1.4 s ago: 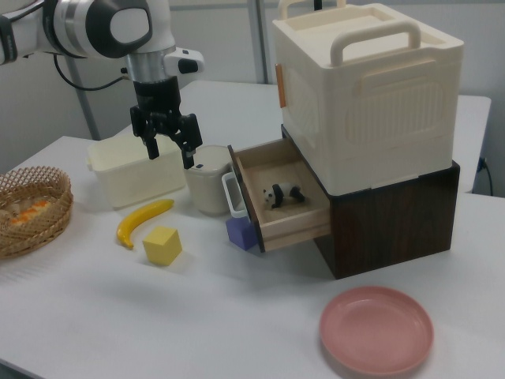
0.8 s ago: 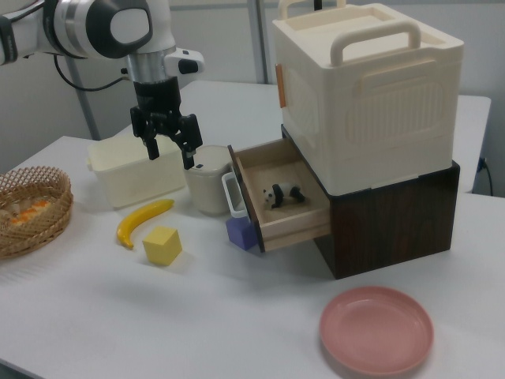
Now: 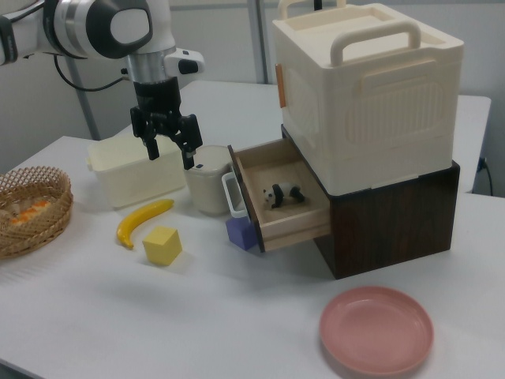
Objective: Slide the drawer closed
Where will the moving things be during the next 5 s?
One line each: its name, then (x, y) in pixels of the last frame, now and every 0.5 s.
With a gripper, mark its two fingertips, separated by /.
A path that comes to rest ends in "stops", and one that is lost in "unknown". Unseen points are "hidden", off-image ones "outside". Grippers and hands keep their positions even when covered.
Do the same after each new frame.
wooden drawer with white handle: (281, 193) (281, 193) (281, 193) (281, 193) (284, 192) (298, 188) (313, 185) (329, 180) (340, 177) stops
black robot gripper: (154, 158)/(189, 168) (151, 162)/(185, 172) (152, 164)/(182, 175) (162, 164)/(176, 177) (177, 166)/(179, 180) (208, 173)/(213, 186) (240, 180)/(247, 193) (265, 182)/(273, 194) (262, 177)/(275, 189) (228, 168)/(246, 179) (193, 159)/(218, 170)

